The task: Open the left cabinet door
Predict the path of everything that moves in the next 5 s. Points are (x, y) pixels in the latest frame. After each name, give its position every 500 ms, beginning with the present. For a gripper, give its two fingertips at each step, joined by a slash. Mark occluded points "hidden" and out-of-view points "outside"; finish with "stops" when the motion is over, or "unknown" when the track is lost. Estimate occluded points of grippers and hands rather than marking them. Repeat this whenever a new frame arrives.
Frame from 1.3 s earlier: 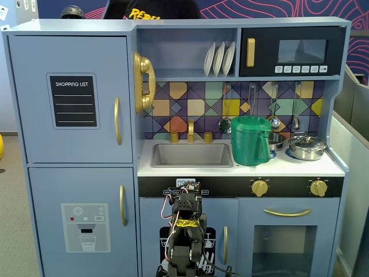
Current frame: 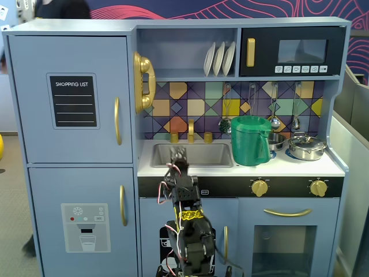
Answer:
blue cabinet door with shopping list: (73, 100) (73, 100) (73, 100) (73, 100) (72, 101) (69, 104) (66, 107) (66, 107) (64, 108) (47, 113) (43, 114)
gripper: (178, 194)/(178, 194) (144, 136)/(138, 139) (116, 125)/(108, 131) (122, 125)/(115, 129) (117, 127)/(111, 131) (83, 136)/(78, 142) (90, 142)/(86, 148) (133, 133)/(128, 137) (120, 136)/(116, 140) (73, 154)/(70, 159) (136, 152)/(132, 154)

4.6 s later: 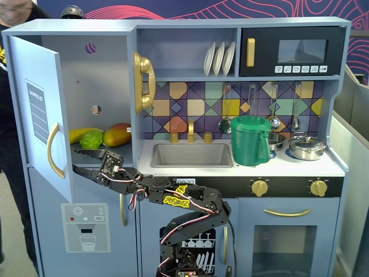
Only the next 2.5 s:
gripper: (72, 154)/(69, 159) (160, 165)/(157, 167) (184, 184)/(181, 185) (195, 233)/(192, 233) (194, 243)/(191, 243) (190, 243)/(189, 243)

